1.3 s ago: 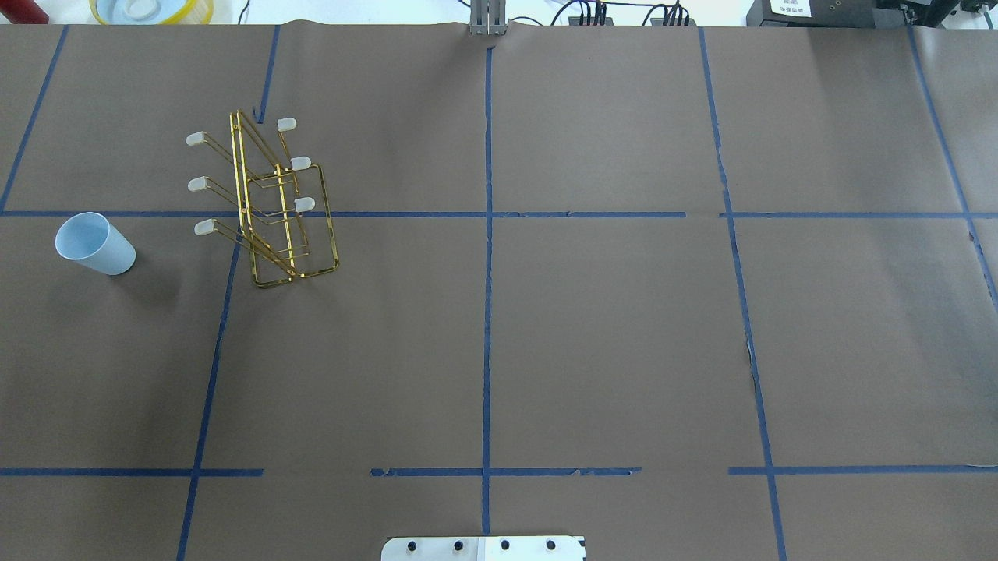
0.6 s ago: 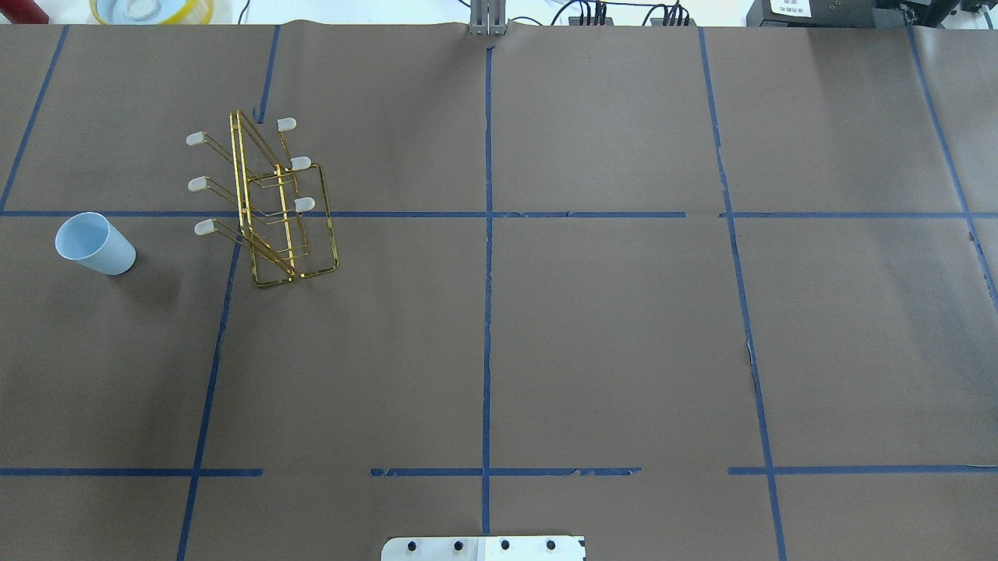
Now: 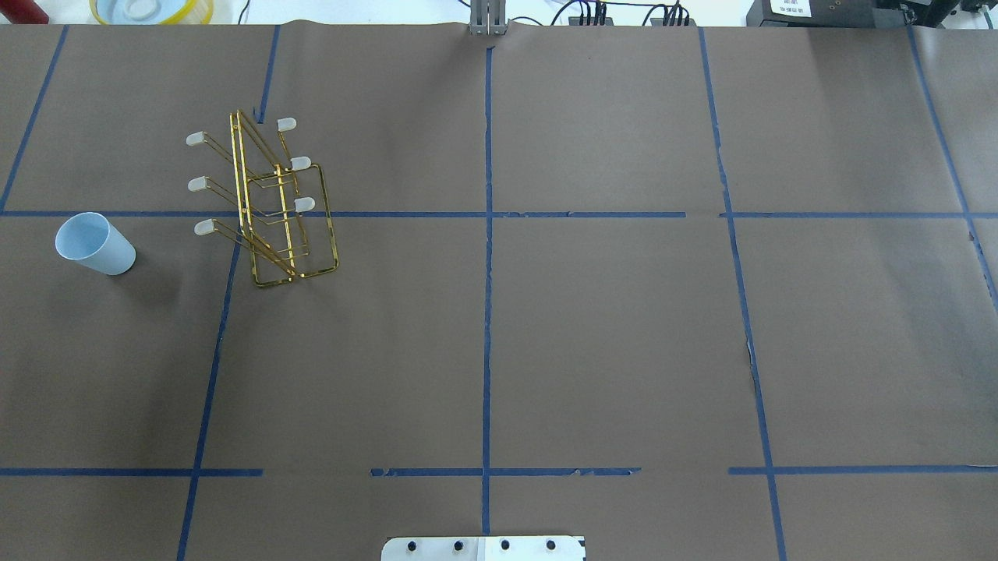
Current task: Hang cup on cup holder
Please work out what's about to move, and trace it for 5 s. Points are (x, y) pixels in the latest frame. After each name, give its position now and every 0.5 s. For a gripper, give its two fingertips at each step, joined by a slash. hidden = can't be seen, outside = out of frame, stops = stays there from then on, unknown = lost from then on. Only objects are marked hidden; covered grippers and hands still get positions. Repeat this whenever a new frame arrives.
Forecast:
robot's left gripper: outside outside outside outside outside outside outside/(10, 106) outside/(63, 159) (1, 208)/(66, 199) (6, 244)/(70, 232) (22, 266)/(85, 256)

